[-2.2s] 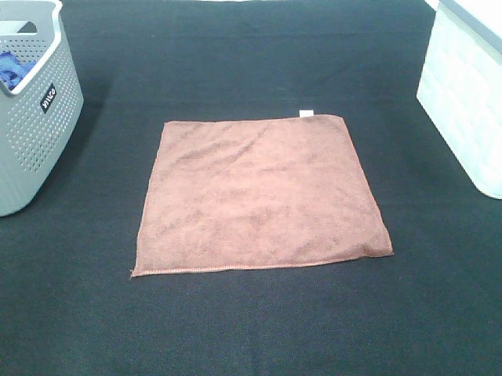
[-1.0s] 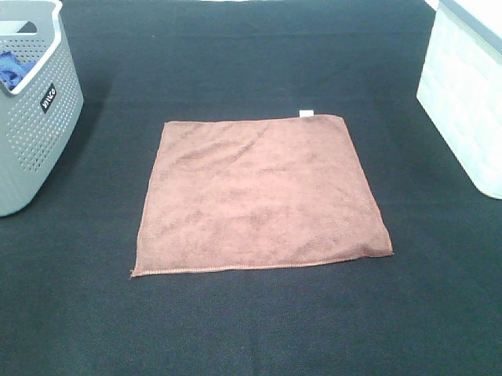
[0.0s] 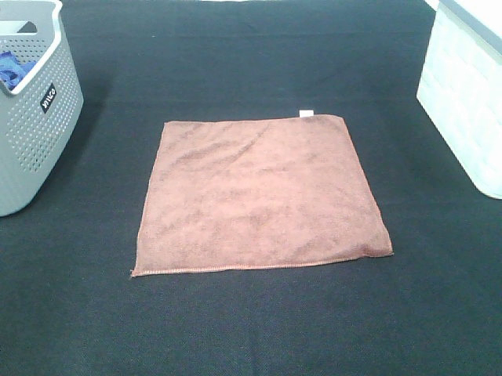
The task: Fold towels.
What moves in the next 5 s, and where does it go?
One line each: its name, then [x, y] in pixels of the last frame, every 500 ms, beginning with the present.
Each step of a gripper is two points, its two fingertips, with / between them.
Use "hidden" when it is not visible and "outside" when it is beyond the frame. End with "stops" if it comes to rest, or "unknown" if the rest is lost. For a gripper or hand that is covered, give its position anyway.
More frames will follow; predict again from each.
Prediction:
left gripper: outside outside outside outside outside [11, 193]/[7, 213] [64, 213]/[48, 237] [117, 233]/[89, 261] [151, 224]/[120, 248] [182, 217]/[153, 236] [195, 219]/[178, 231]
right gripper: outside outside outside outside outside [446, 198]/[451, 207] [412, 200]/[435, 214] [379, 202]/[420, 221] [370, 209]/[415, 230] [343, 207]/[388, 225] [333, 213]/[361, 225]

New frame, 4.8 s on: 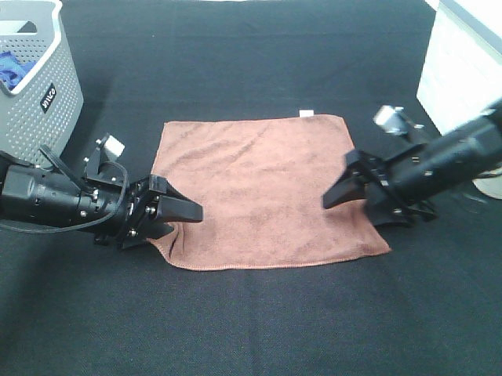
salmon pink towel: [260, 196] [261, 196] [262, 204] [260, 199] [257, 184] [256, 172] [255, 169] [252, 176] [253, 175] [254, 174] [248, 170]
left gripper: [202, 213]/[173, 230] [185, 229]/[183, 235] [164, 253]/[161, 259] [154, 227]/[150, 232] [151, 183]/[146, 189] [149, 144]/[145, 151] [154, 142]/[146, 149] [167, 158]/[148, 167] [174, 161]/[161, 169] [181, 164]/[174, 170] [185, 151]/[181, 156]
right gripper: [324, 204]/[370, 221] [346, 226]/[351, 230] [356, 237]/[361, 242] [357, 212]/[362, 217] [351, 163]/[356, 168] [343, 128]/[348, 132] [332, 131]/[345, 138] [323, 132]/[361, 149] [328, 136]/[367, 152] [332, 139]/[373, 155] [334, 142]/[377, 156]

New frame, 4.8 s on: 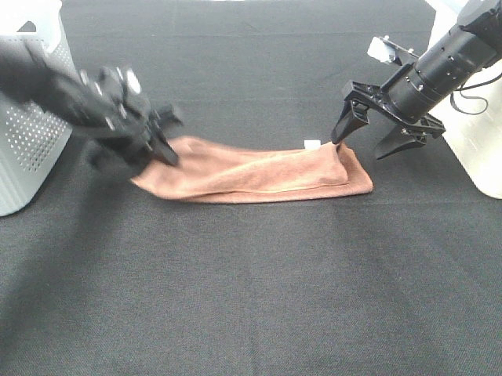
salmon pink towel: [252, 172] [242, 167] [235, 163] [247, 166] [258, 169] [264, 171] stops
left gripper: [178, 159]/[173, 164] [196, 139]/[191, 144] [215, 119]/[208, 125] [235, 98]/[214, 108] [256, 78]/[220, 91] [255, 58]/[211, 73] [236, 56]/[193, 67] [209, 41]/[163, 47] outside outside outside
right gripper: [333, 141]/[376, 156] [334, 142]/[377, 157] [332, 142]/[376, 157] [315, 129]/[357, 147] [298, 116]/[338, 136] [266, 124]/[299, 150] [256, 136]/[285, 165] [291, 120]/[324, 145] [356, 64]/[404, 78] outside outside

